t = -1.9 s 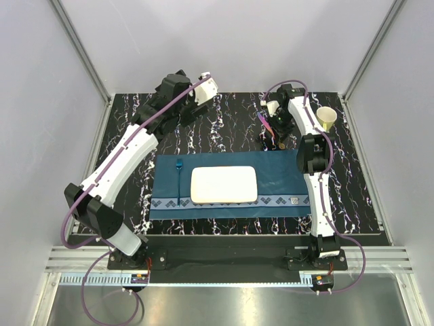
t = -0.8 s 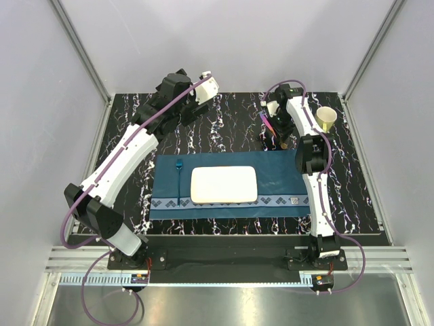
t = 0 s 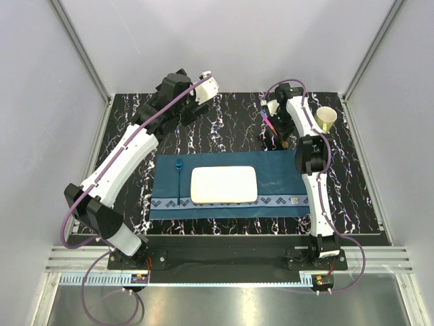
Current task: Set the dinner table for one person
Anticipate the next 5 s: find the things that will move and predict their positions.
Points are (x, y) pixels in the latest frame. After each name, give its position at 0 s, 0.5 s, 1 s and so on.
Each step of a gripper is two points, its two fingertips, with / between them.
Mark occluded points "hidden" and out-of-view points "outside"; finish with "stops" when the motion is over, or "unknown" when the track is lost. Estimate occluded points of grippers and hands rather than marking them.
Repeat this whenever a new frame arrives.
robot's right gripper: (282, 141)/(284, 140) (281, 141)/(283, 140) (280, 141)/(282, 140) (280, 137)/(280, 137) (275, 139)/(281, 135) (272, 138)/(277, 134) (271, 137)/(275, 134) (274, 135)/(274, 135) (274, 135)/(274, 135) stops

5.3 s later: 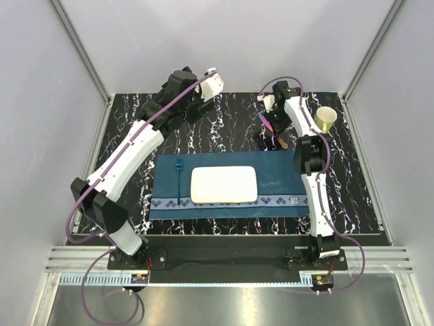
iridescent knife: (271, 130) (273, 128) (274, 130) (276, 136) (274, 153) (271, 165) (273, 175) stops
robot's left gripper: (177, 85)/(194, 107) (177, 85)/(194, 107) (177, 87)/(194, 109) (176, 91)/(192, 112) (177, 91)/(193, 113) (178, 97)/(195, 117) (179, 104)/(197, 121) (179, 103)/(198, 120) (180, 103)/(199, 119) (179, 105)/(198, 122) (174, 105)/(194, 122)
robot's right gripper: (276, 135)/(277, 135) (277, 133)/(278, 133) (279, 136)/(279, 135) (279, 139)/(279, 139) (278, 160)/(279, 160) (273, 170)/(273, 170) (275, 180)/(275, 180) (271, 183)/(272, 183) (268, 183)/(268, 183) (267, 162)/(275, 159) (303, 116)/(324, 109)

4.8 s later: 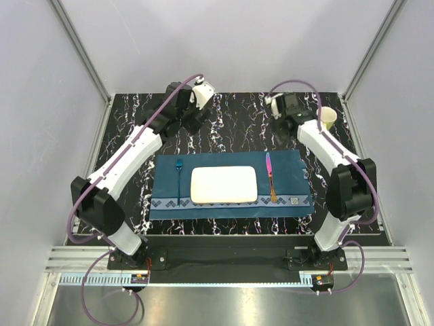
yellow mug: (324, 121) (324, 121) (324, 121) (324, 121) (324, 121) (324, 121) (323, 122) (321, 122) (317, 124) (312, 122) (300, 138)
robot's left gripper: (176, 104)/(196, 121) (167, 110)/(188, 126) (167, 110)/(188, 125) (176, 97)/(196, 112) (175, 97)/(195, 111) (174, 98)/(195, 112) (174, 98)/(195, 112) (174, 98)/(194, 112) (173, 98)/(194, 112) (173, 99)/(194, 113) (169, 104)/(190, 118)
robot's right gripper: (284, 139)/(297, 132) (313, 103)/(335, 97) (326, 109)/(347, 106) (339, 106)/(360, 104) (337, 111)/(357, 110) (328, 115)/(348, 115) (325, 123)/(338, 123) (332, 121)/(332, 121) (329, 121)/(329, 121) (321, 122)/(321, 122) (305, 126)/(305, 126)

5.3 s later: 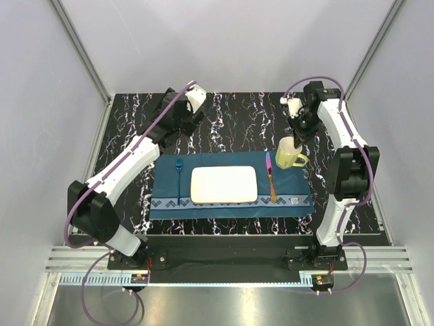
robot's left gripper: (166, 107)/(187, 121) (166, 107)/(187, 122) (166, 107)/(187, 121) (166, 107)/(187, 121) (166, 107)/(187, 121) (166, 107)/(187, 121) (166, 106)/(187, 120) (155, 88)/(180, 97) (152, 67)/(179, 74) (142, 56)/(167, 68) (99, 98)/(128, 104)
robot's right gripper: (297, 146)/(297, 146) (298, 144)/(298, 144) (298, 144)/(298, 144) (298, 146)/(298, 146) (296, 148)/(298, 146) (293, 148)/(303, 142) (294, 130)/(311, 119) (320, 37)/(349, 36) (307, 12)/(336, 13) (308, 38)/(337, 31) (338, 81)/(365, 76)

